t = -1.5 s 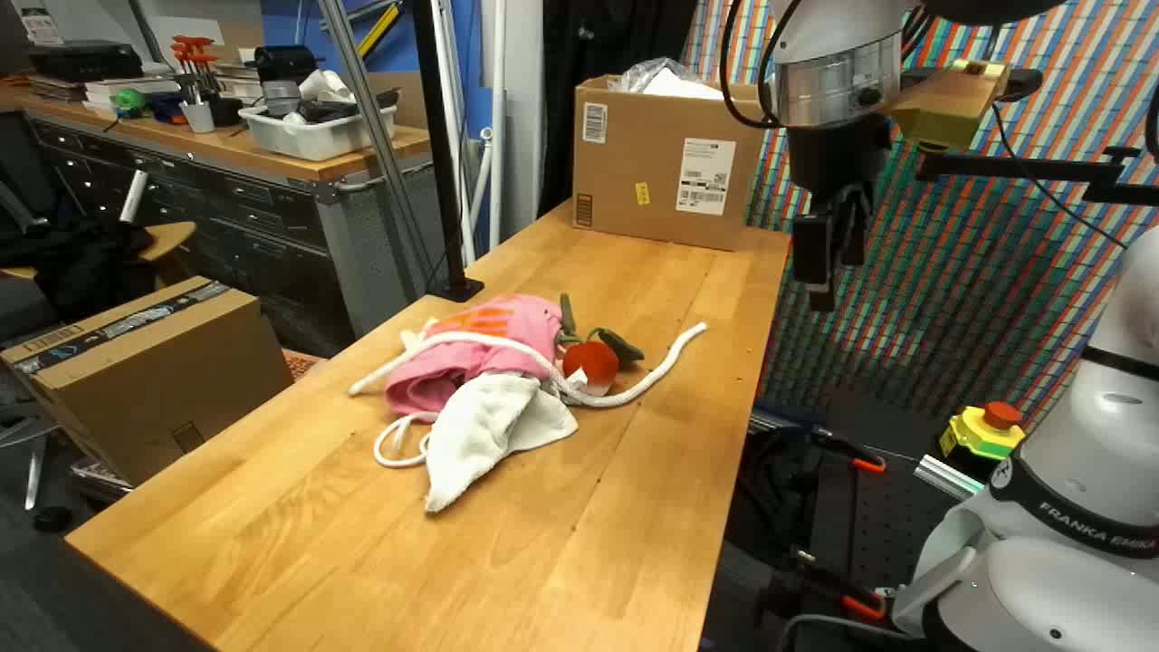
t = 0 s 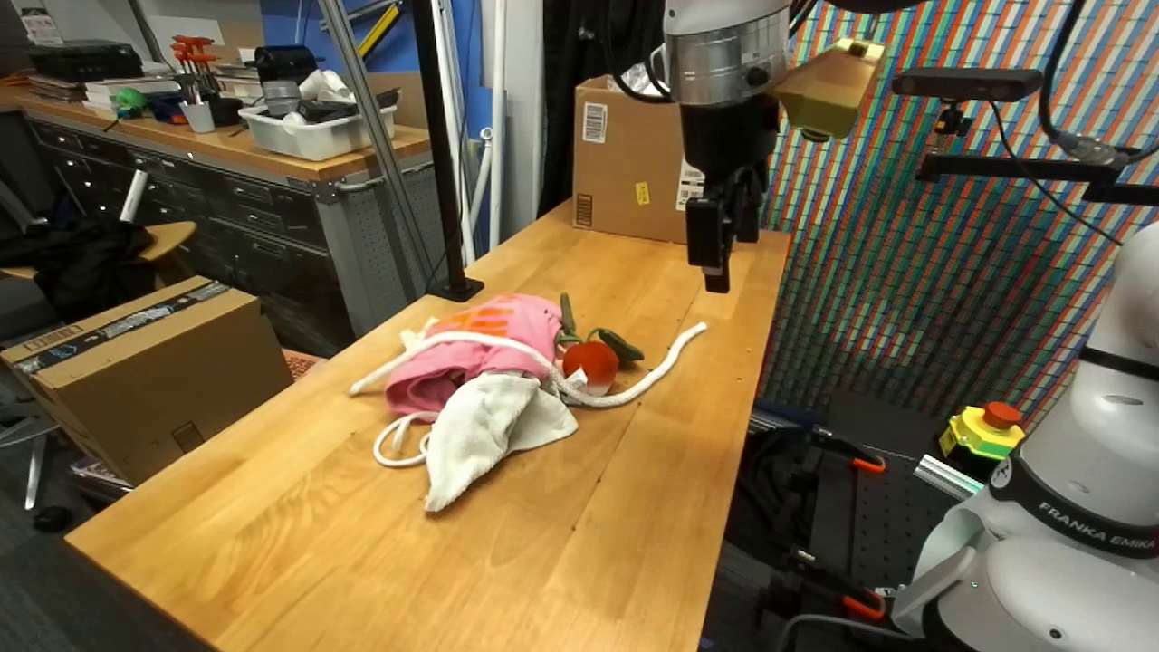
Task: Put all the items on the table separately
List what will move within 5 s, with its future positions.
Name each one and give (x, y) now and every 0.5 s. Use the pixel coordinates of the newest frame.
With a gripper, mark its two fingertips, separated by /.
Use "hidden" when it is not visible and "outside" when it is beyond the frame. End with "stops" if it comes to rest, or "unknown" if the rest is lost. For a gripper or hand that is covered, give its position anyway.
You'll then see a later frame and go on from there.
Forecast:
red plush radish with green leaves: (590, 355) (590, 355) (590, 355) (590, 355) (590, 355) (592, 355) (595, 352) (600, 332) (605, 310) (608, 271) (598, 241)
gripper: (745, 238)/(718, 285) (672, 253)/(640, 297) (642, 284)/(607, 325) (634, 305)/(599, 342) (626, 325)/(592, 361) (616, 340)/(582, 374) (613, 347)/(587, 372) (611, 348)/(602, 357) (622, 313)/(615, 319) (621, 273)/(613, 278) (613, 244)/(604, 249)

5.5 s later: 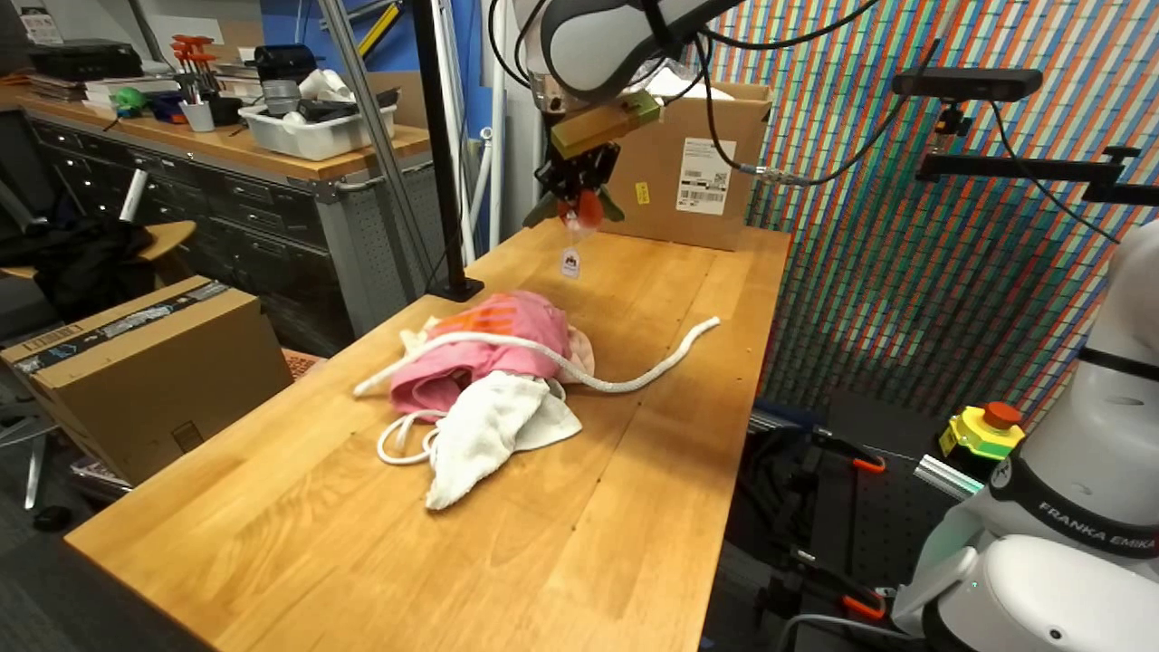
red plush radish with green leaves: (578, 206) (559, 190) (565, 181) (572, 190) (577, 235) (579, 259) stops
gripper: (591, 208)/(582, 213) (571, 188)/(562, 192) (576, 182)/(567, 185) (585, 175)/(572, 178) (593, 162)/(555, 173) (583, 161)/(539, 180) (566, 194)/(523, 222) (586, 248)/(546, 286) (594, 271)/(559, 308) (591, 307)/(561, 345) (572, 317)/(544, 359)

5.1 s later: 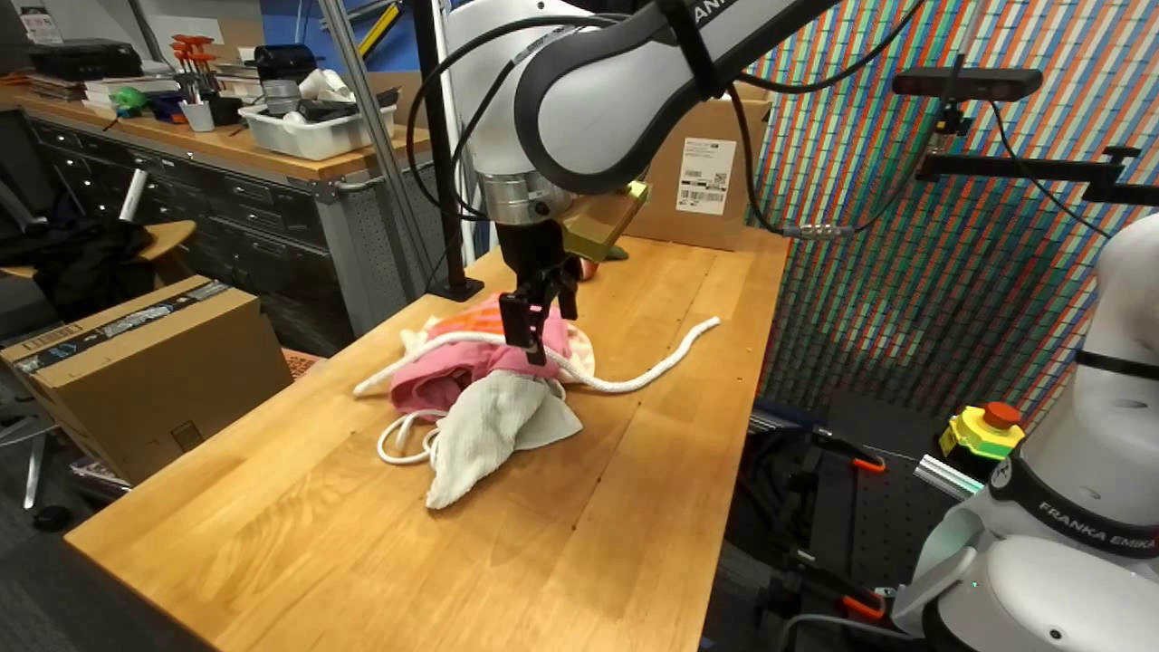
thick white rope: (545, 351) (545, 351) (545, 351) (545, 351) (545, 351) (545, 351) (545, 353) (545, 353) (551, 343) (553, 334) (555, 325)
white towel: (494, 427) (494, 427) (494, 427) (494, 427) (494, 427) (494, 427) (495, 427) (500, 421) (508, 410) stops
gripper: (569, 317)/(541, 359) (541, 311)/(512, 354) (518, 308)/(489, 353) (507, 311)/(483, 356) (512, 300)/(491, 345) (519, 298)/(499, 343) (524, 303)/(506, 348) (521, 299)/(506, 346) (524, 280)/(509, 328) (523, 261)/(507, 309) (526, 247)/(511, 296)

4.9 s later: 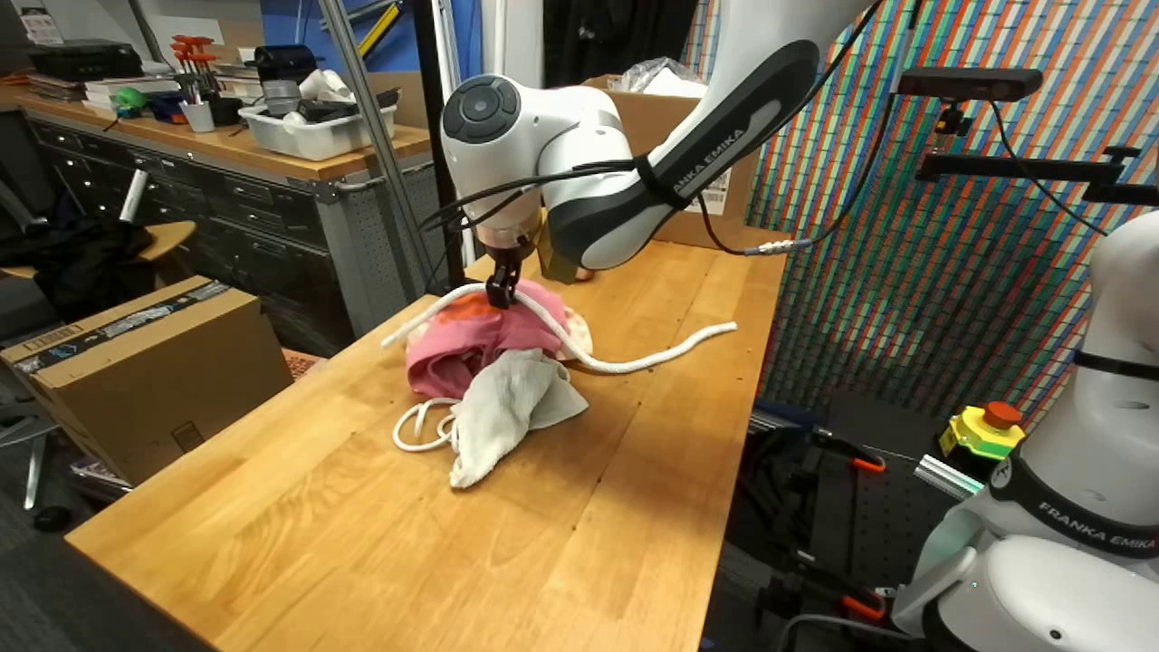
gripper: (525, 249)/(509, 298) (533, 244)/(520, 288) (539, 257)/(534, 273) (559, 258)/(558, 262) (570, 254)/(559, 284) (569, 252)/(548, 295) (567, 253)/(544, 296) (557, 247)/(533, 291) (551, 248)/(528, 292) (558, 255)/(534, 298) (570, 264)/(547, 306)

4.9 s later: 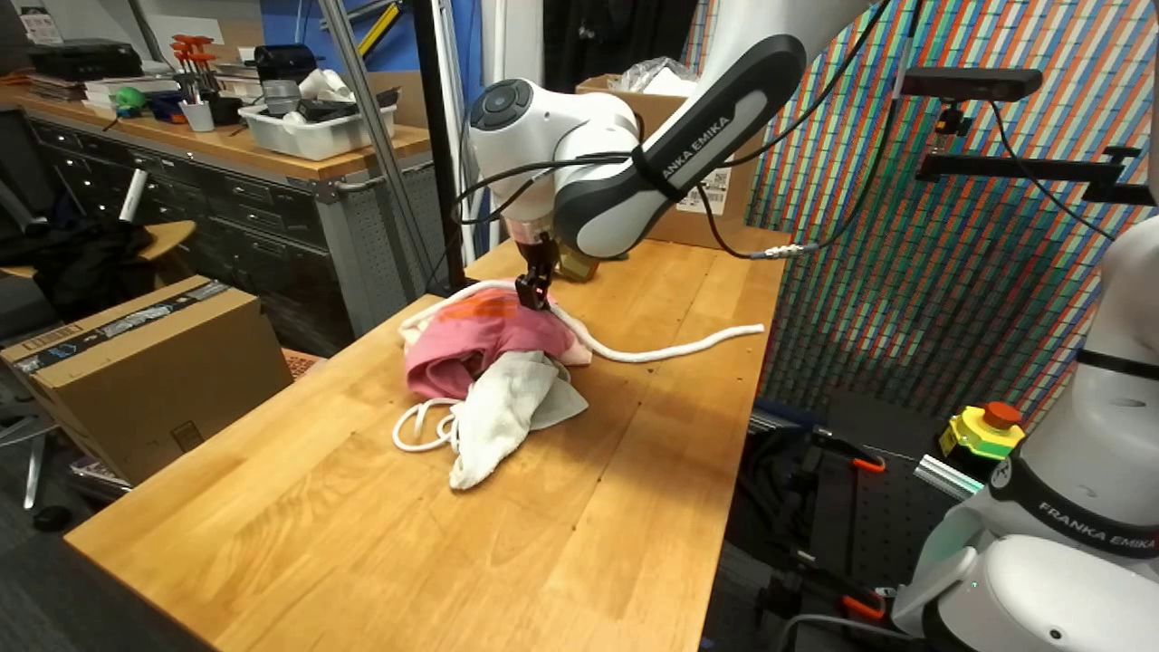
thick white rope: (572, 324) (576, 324) (586, 320) (601, 314) (618, 304) (636, 288) (649, 269) (655, 229) (670, 214) (690, 215) (704, 222)
gripper: (568, 262)/(545, 304) (579, 277)/(555, 317) (590, 278)/(566, 316) (598, 286)/(583, 311) (604, 291)/(601, 296) (620, 262)/(617, 266) (633, 230)/(629, 233) (645, 180)/(640, 182) (668, 157)/(663, 159) (694, 159)/(689, 161) (712, 166)/(707, 168)

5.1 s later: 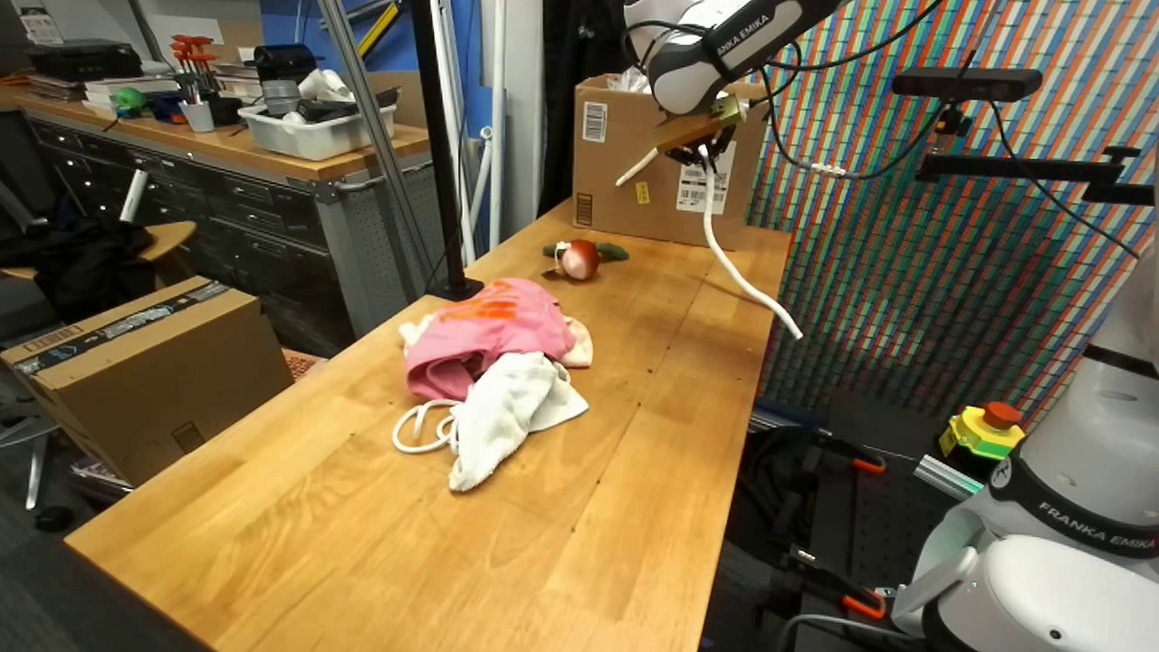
thick white rope: (706, 225) (711, 230) (726, 272) stops
gripper: (715, 167)/(710, 169) (720, 170)/(715, 172) (727, 170)/(709, 178) (735, 164)/(694, 182) (710, 163)/(667, 183) (662, 176)/(616, 202) (629, 201)/(584, 234) (588, 229)/(545, 263) (576, 286)/(536, 326) (575, 338)/(536, 382) (561, 369)/(522, 419)

